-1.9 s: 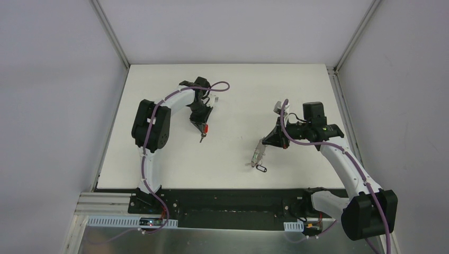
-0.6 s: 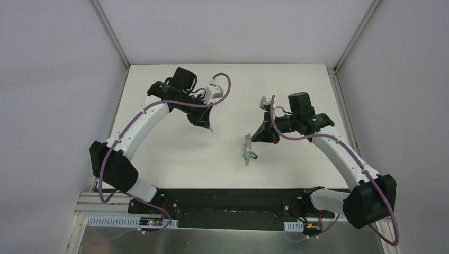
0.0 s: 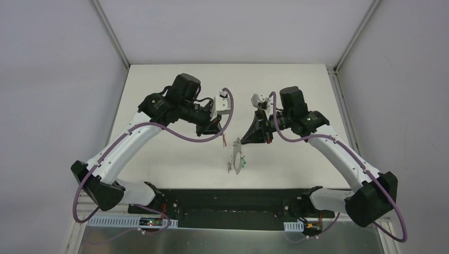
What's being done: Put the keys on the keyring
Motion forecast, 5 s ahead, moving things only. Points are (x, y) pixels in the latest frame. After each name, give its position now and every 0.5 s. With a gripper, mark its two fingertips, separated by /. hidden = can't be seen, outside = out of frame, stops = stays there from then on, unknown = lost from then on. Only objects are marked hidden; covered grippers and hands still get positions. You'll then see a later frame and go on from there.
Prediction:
key with red tag: (224, 140) (226, 138) (227, 140) (231, 140) (232, 140) (234, 139) stops
robot's left gripper: (223, 132)/(223, 133) (227, 135)/(227, 136) (227, 133)/(227, 134) (232, 136)/(232, 137) (232, 134)/(232, 134) (235, 132)/(235, 133) (237, 134)/(237, 135) stops

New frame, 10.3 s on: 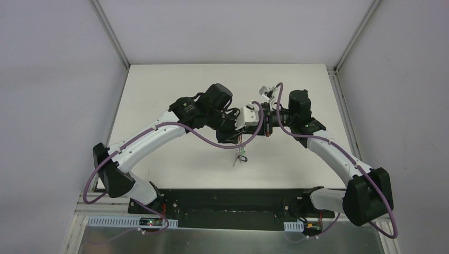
robot's left gripper: (238, 137)/(238, 142) (234, 126)/(236, 139) (230, 109)/(237, 124) (241, 115)/(247, 128) (241, 125)/(244, 134) (244, 127)/(246, 131) (245, 129)/(246, 132) (246, 131)/(246, 132) (245, 131)/(245, 131) (239, 139)/(239, 140) (243, 140)/(244, 141)
robot's right gripper: (242, 131)/(242, 131) (244, 133)/(244, 133) (245, 134)/(245, 134) (245, 134)/(245, 134) (246, 133)/(246, 133) (246, 132)/(246, 132) (246, 132)/(246, 132) (246, 131)/(246, 131) (246, 131)/(246, 130) (249, 138)/(249, 131) (249, 137)/(248, 130)

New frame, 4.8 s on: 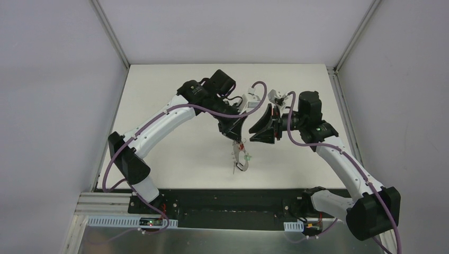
key with red tag: (241, 147) (242, 147) (245, 147) (244, 147) (245, 147) (244, 146) (245, 137) stops
large metal keyring with tagged keys: (241, 154) (246, 154) (244, 153) (244, 153) (244, 154) (245, 153) (245, 144) stops
robot's left gripper: (241, 140)/(242, 141) (245, 140)/(246, 140) (245, 138)/(246, 139) (245, 138)/(245, 139) (245, 137)/(246, 138) (245, 136)/(245, 137) (240, 117)/(243, 126) (242, 122)/(244, 128) (245, 127)/(245, 128) (244, 127)/(244, 128) (241, 123)/(243, 132)
robot's right gripper: (250, 138)/(249, 131) (248, 137)/(247, 132) (247, 136)/(246, 135) (246, 136)/(246, 135) (246, 137)/(245, 135) (245, 136)/(245, 136) (245, 127)/(245, 127) (247, 125)/(247, 124) stops

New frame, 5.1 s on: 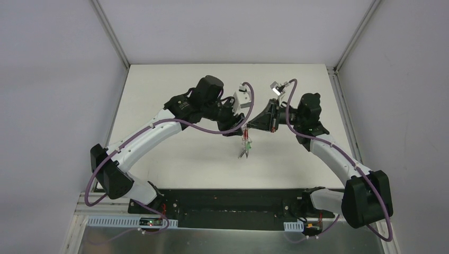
key with red tag: (246, 135) (247, 136) (247, 137) (248, 137) (247, 136) (238, 140) (242, 143) stops
large metal keyring with tagged keys: (246, 142) (246, 142) (246, 142) (247, 143) (246, 143) (240, 146) (242, 152) (243, 153) stops
robot's left gripper: (240, 123)/(243, 132) (245, 124)/(248, 132) (248, 127)/(249, 130) (248, 128)/(249, 130) (248, 128)/(248, 129) (239, 133)/(240, 134) (242, 137)/(243, 138) (244, 139)/(244, 140) stops
robot's right gripper: (247, 124)/(247, 124) (247, 125)/(247, 125) (247, 126)/(247, 126) (248, 125)/(248, 125) (248, 125)/(248, 125) (250, 132)/(249, 127) (248, 136)/(247, 131) (246, 136)/(246, 134) (245, 136)/(245, 135) (246, 134)/(245, 133) (246, 133)/(246, 131)

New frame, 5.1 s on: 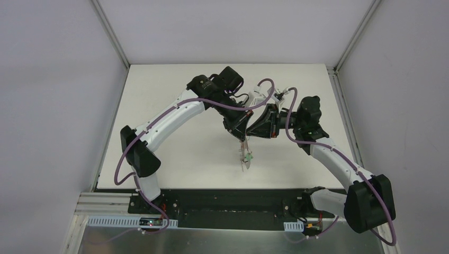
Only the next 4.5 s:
key with red tag: (243, 145) (244, 146) (243, 145) (245, 140) (246, 135) (246, 131) (247, 131) (247, 130) (248, 132) (248, 134)
large metal keyring with tagged keys: (246, 152) (243, 152) (245, 152) (245, 149) (246, 144) (246, 141) (247, 139) (247, 137) (248, 138) (249, 140)
robot's left gripper: (245, 139)/(246, 140) (244, 138)/(245, 139) (245, 138)/(246, 138) (244, 135)/(245, 136) (242, 120)/(244, 126) (244, 120)/(245, 129) (246, 125)/(246, 126) (246, 124)/(246, 126) (244, 125)/(246, 131) (244, 121)/(246, 131)
robot's right gripper: (246, 133)/(246, 131) (247, 133)/(246, 131) (246, 133)/(246, 132) (246, 132)/(246, 132) (249, 123)/(249, 123) (249, 121)/(249, 120) (250, 120)/(250, 120) (250, 118)/(250, 118) (251, 117)/(251, 117) (251, 122)/(251, 122)

